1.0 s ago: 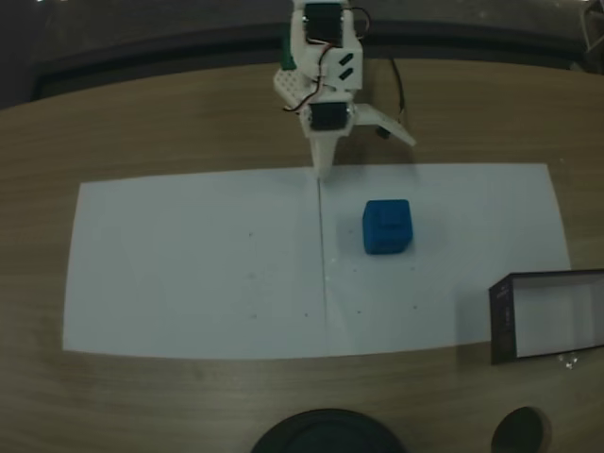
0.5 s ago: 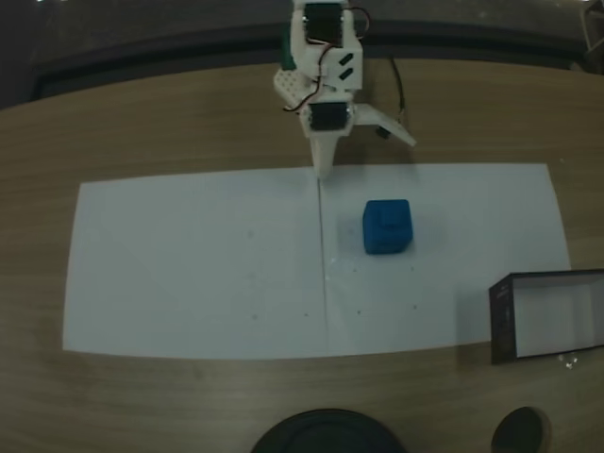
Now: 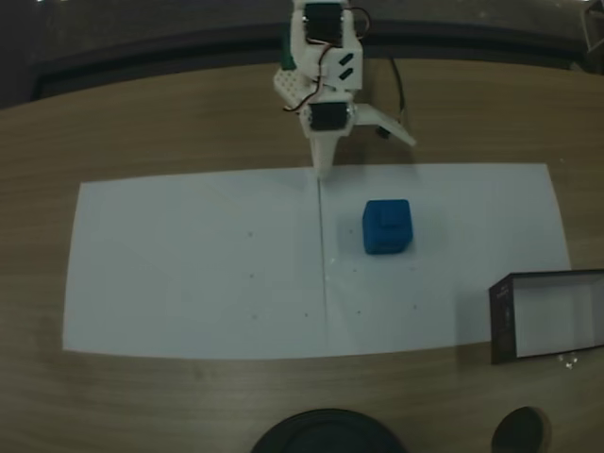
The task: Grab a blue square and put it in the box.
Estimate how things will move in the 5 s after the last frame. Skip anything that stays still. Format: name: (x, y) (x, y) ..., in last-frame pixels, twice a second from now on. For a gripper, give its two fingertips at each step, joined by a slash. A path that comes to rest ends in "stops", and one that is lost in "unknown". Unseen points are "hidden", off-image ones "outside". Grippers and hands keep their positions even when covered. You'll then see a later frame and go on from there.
blue cube: (388, 226) (388, 226) (388, 226) (388, 226) (388, 226) (384, 231) (388, 230) (530, 223) (590, 275) (573, 288) (585, 308)
white robot gripper: (320, 175)/(324, 177) (320, 175)/(324, 177) (340, 174)/(361, 196) (365, 162)/(398, 215) (389, 199)/(418, 251) (380, 216)/(398, 268) (383, 215)/(398, 250) (502, 204)/(553, 242) (567, 261)/(602, 287) (552, 278)/(602, 300) (531, 211)/(548, 221)

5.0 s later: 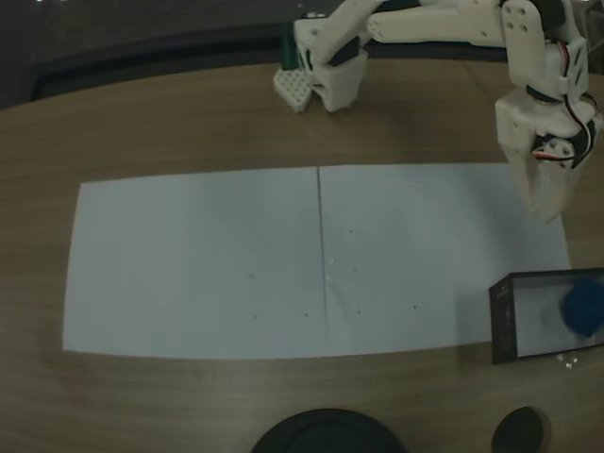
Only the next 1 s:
white robot gripper: (531, 211)/(548, 221) (380, 59)/(387, 64) (319, 91)/(320, 95)

